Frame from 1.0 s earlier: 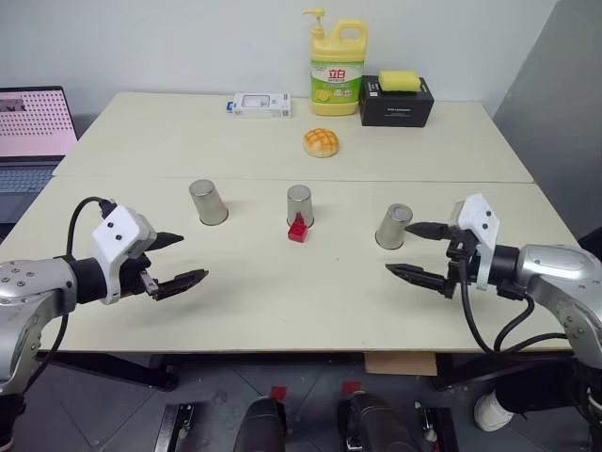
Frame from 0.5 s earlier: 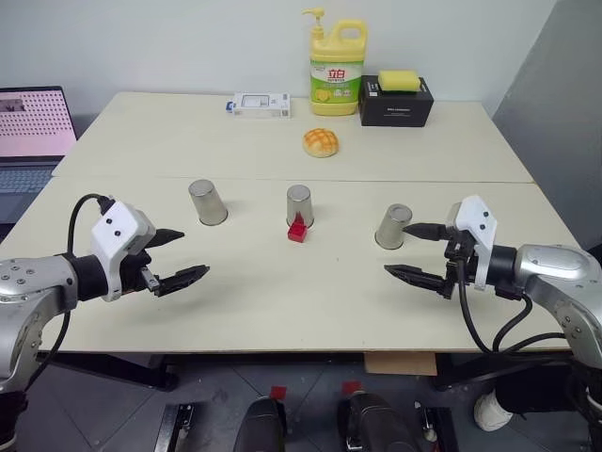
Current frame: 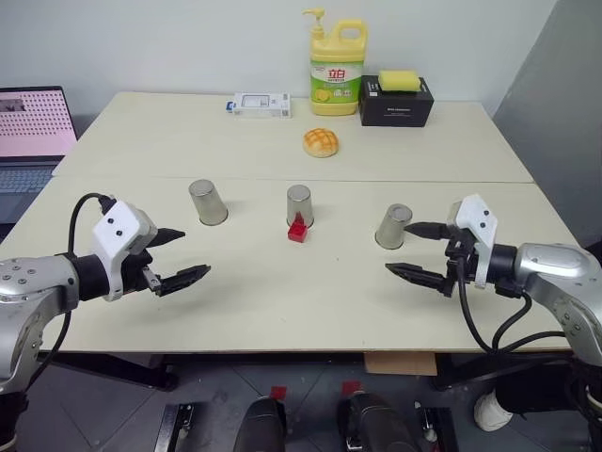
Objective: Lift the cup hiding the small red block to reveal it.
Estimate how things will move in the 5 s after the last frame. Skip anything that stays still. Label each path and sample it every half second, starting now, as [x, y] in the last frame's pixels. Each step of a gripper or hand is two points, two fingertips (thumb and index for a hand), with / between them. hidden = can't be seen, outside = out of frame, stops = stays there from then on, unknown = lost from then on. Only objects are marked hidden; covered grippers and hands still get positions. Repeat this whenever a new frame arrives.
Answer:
small red block: [297, 232] [297, 232] [297, 232] hidden hidden hidden hidden hidden hidden [216, 206] [216, 206]
steel cup: [299, 206] [299, 206] [298, 201] [297, 187] [230, 186] [209, 201] [209, 201] [210, 199] [206, 187] [189, 177] [170, 195]
steel cup: [208, 202] [208, 202] [209, 203] [212, 203] [281, 208] [301, 208] stops
left gripper: [185, 234]/[211, 267] [187, 230]/[212, 264] [189, 229]/[214, 263] [190, 229]/[214, 263] [185, 225]/[211, 257] [184, 212]/[210, 239] [196, 193]/[221, 211] [209, 186]/[234, 202] [202, 182]/[224, 193] [184, 172]/[208, 181] [163, 187]/[190, 192]
right gripper: [404, 228]/[385, 265] [421, 227]/[400, 261] [422, 224]/[400, 258] [421, 223]/[399, 257] [410, 224]/[390, 260] [383, 225]/[367, 266] [353, 224]/[341, 269] [337, 221]/[326, 269] stops
hand on the left: outside outside outside [196, 197]/[204, 218] [323, 159]/[317, 189] [435, 94]/[406, 138] outside outside outside outside outside
hand on the right: outside outside [373, 169]/[352, 164] [318, 183]/[299, 174] [297, 169]/[280, 160] [365, 160]/[346, 151] outside outside outside outside outside

